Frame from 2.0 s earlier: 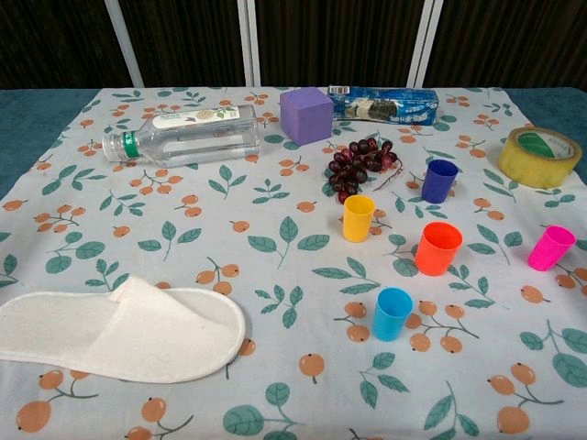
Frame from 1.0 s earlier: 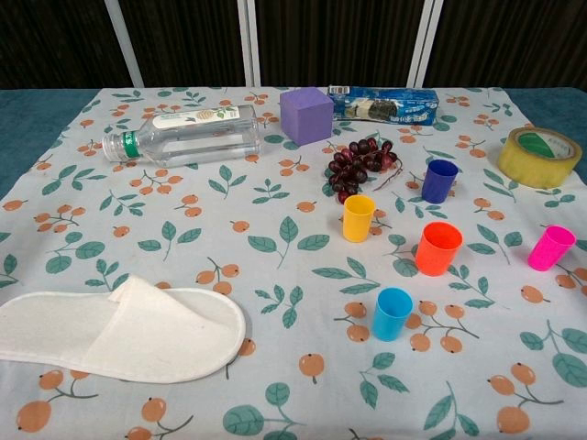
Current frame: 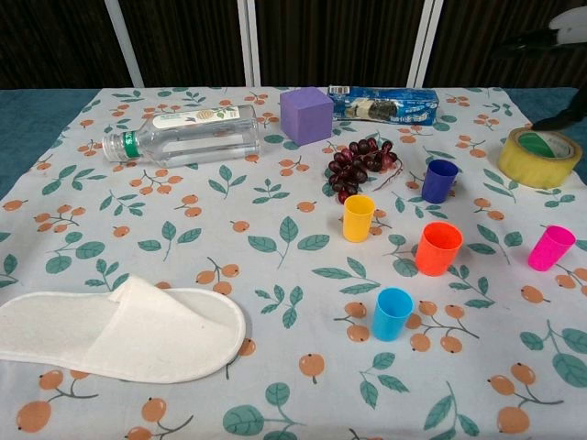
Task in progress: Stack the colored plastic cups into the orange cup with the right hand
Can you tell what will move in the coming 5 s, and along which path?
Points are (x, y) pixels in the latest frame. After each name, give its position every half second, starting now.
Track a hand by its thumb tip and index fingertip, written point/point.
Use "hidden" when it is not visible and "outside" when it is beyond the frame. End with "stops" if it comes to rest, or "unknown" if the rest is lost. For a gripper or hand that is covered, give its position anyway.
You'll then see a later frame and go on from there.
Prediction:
dark blue cup: (439, 181) (439, 181) (439, 181) (439, 181) (439, 181) (438, 181) (441, 162) (485, 199) (471, 217) (459, 223) (454, 234)
silver and black robot hand: (534, 126)/(493, 55) (448, 153)/(428, 119) (448, 173)/(431, 145) (445, 182)/(431, 159) (442, 182)/(432, 161) (441, 182)/(432, 161) (448, 164)/(431, 140) (499, 206)/(471, 175) (482, 226)/(455, 195) (469, 231)/(446, 201) (466, 238)/(435, 198)

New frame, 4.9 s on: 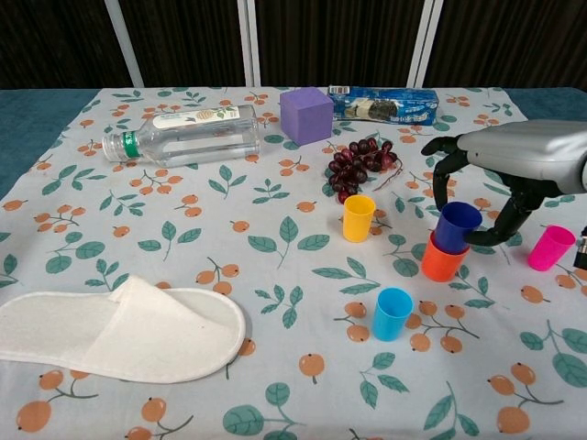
dark blue cup: (456, 229) (447, 253) stops
yellow cup: (358, 218) (358, 218) (358, 218) (358, 218) (358, 218) (358, 218) (359, 217) (374, 210) (439, 195) (472, 211) (466, 224)
silver and black robot hand: (466, 238)/(442, 208) (466, 238)/(409, 159) (399, 217)/(360, 151) (358, 225)/(334, 186) (358, 222)/(341, 190) (360, 222)/(346, 195) (361, 222)/(351, 194) (377, 215)/(365, 188) (447, 202)/(427, 173) (481, 218)/(459, 190) (474, 232)/(454, 203)

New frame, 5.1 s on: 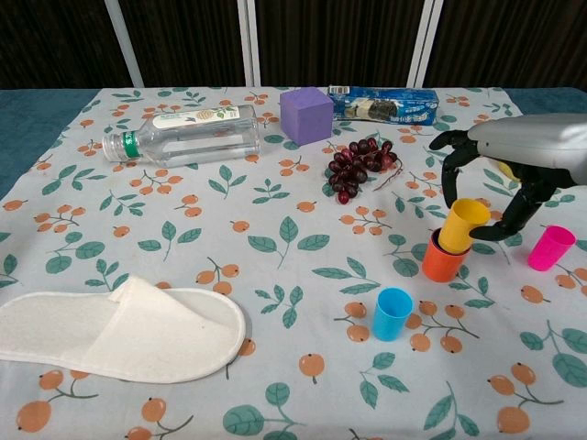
yellow cup: (463, 226) (448, 252) (448, 251) (448, 251) hidden hidden hidden hidden (448, 251) stops
light blue cup: (392, 314) (392, 314) (392, 314) (392, 314) (392, 314) (392, 314) (392, 315) (397, 309) (416, 265) (444, 214) (457, 202)
silver and black robot hand: (471, 234)/(451, 205) (472, 246)/(426, 186) (472, 263)/(430, 215) (436, 320)/(394, 268) (411, 318)/(376, 271) (405, 323)/(374, 280) (404, 325)/(379, 288) (408, 319)/(386, 285) (429, 274)/(407, 240) (455, 218)/(436, 188) (468, 204)/(450, 175)

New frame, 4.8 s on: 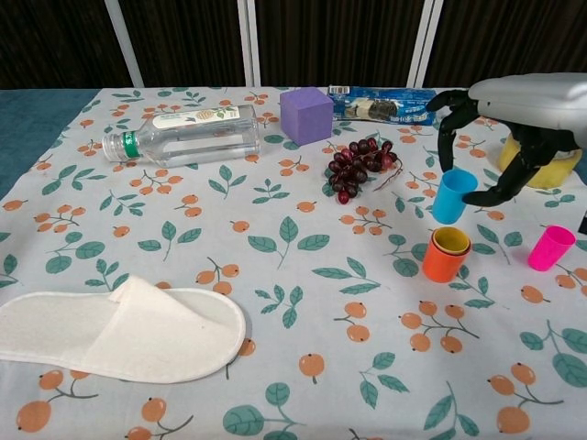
light blue cup: (454, 196) (462, 210) (463, 225) (455, 239) (449, 249) stops
silver and black robot hand: (465, 199)/(447, 170) (472, 212)/(455, 184) (475, 228)/(458, 200) (486, 227)/(456, 182) (507, 228)/(467, 172) (556, 242)/(521, 198) (562, 252)/(533, 213) (566, 254)/(544, 224) (561, 253)/(541, 224) (558, 253)/(541, 227) (559, 250)/(546, 227)

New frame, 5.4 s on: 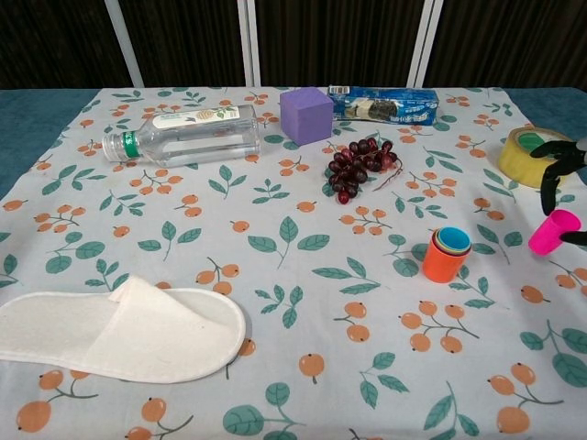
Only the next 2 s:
pink cup: (554, 232) (504, 209) (474, 214) (464, 224) (452, 245)
silver and black robot hand: (562, 237)/(548, 213) (515, 212)/(497, 188) (484, 216)/(467, 192) (474, 226)/(457, 203) (483, 230)/(435, 161)

